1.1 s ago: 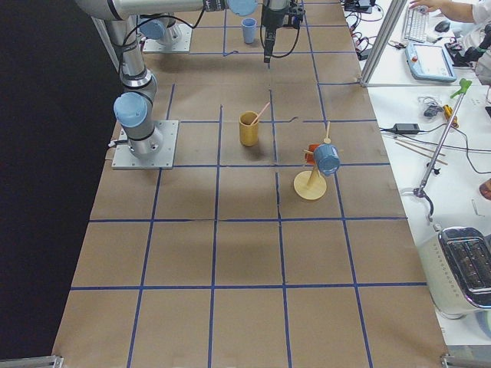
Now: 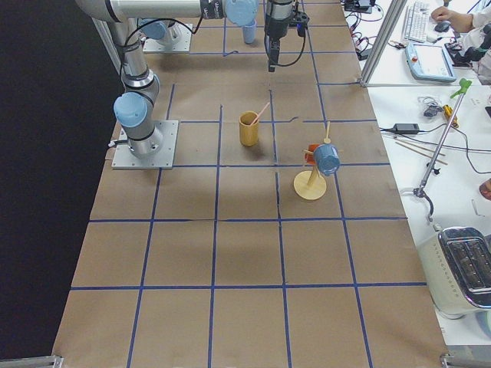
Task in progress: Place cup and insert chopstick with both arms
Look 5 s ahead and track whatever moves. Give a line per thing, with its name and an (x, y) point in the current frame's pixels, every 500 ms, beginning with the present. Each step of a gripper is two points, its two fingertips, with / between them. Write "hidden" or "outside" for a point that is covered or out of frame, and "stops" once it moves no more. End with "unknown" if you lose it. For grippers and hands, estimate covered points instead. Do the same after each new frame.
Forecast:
light blue cup: (249, 31) hidden hidden hidden hidden hidden hidden (268, 73) stops
pink chopstick: (256, 118) (256, 118) (256, 118) (256, 118) (255, 118) (254, 119) (253, 107) (254, 86) (255, 76) (262, 67) (278, 61)
right gripper: (272, 72)/(272, 68) (271, 89)/(271, 84) (271, 105)/(270, 100) (270, 113)/(270, 107) (269, 109)/(269, 105) (268, 105)/(268, 102) (270, 92)/(270, 90) (273, 73)/(273, 70) (275, 63)/(275, 61) (282, 55)/(282, 52) (298, 48)/(298, 46)
left gripper: (246, 22)/(251, 22) (247, 24)/(251, 24) (247, 26)/(251, 26) (250, 30)/(255, 30) (257, 36)/(261, 36) (263, 41)/(268, 41) (266, 51)/(270, 51) (266, 61)/(269, 61) (267, 55)/(270, 54) (269, 50)/(271, 48) outside

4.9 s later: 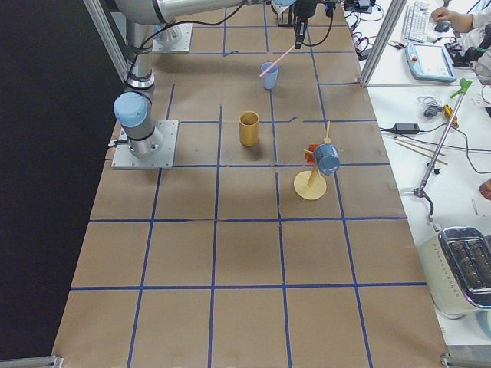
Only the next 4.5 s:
right gripper: (298, 48)/(298, 46) (298, 48)/(298, 46) (298, 48)/(298, 45) (298, 49)/(298, 47) (296, 53)/(296, 49) (293, 55)/(293, 51) (289, 53)/(289, 49) (282, 56)/(282, 52) (275, 60)/(275, 56) (268, 64)/(268, 60)

